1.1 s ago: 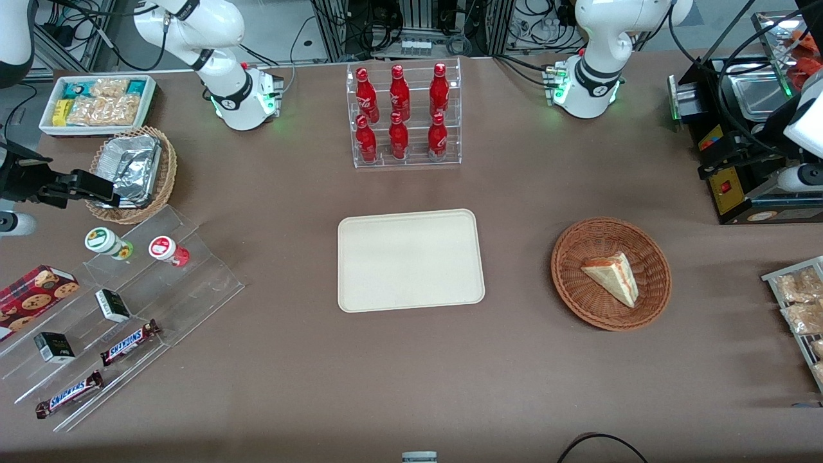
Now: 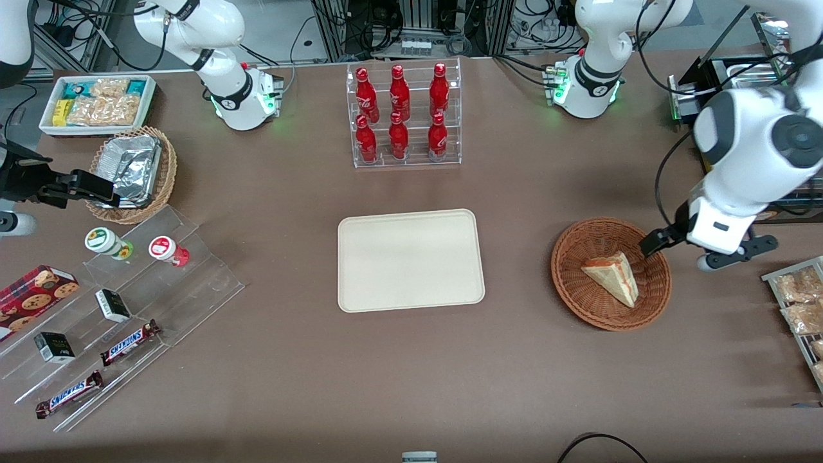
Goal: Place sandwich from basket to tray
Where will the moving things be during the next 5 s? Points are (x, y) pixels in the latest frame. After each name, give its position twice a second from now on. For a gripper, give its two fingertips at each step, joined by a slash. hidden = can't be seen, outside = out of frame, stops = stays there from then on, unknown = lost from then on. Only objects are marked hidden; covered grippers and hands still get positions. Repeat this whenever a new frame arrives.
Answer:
triangular sandwich: (615, 277) (615, 277) (615, 277) (615, 277) (615, 277) (593, 272) (565, 266) (489, 261) (425, 256) (407, 260) (406, 261)
gripper: (646, 254)/(684, 240) (623, 267)/(648, 244) (610, 273)/(634, 251) (606, 277)/(628, 255) (605, 278)/(621, 262) (614, 273)/(621, 267) (580, 256)/(586, 252) (479, 241)/(487, 240) (419, 239)/(424, 239) (404, 246)/(410, 246) (403, 250)/(411, 250)

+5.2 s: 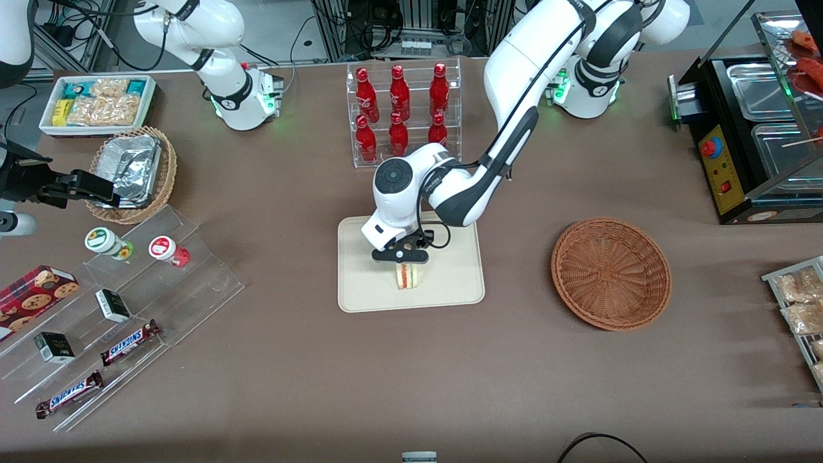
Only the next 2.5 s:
gripper: (400, 250)/(415, 250) (388, 246)/(424, 244) (437, 239)/(479, 227) (532, 213)/(581, 204) (628, 184)/(680, 181) (675, 175)/(729, 175)

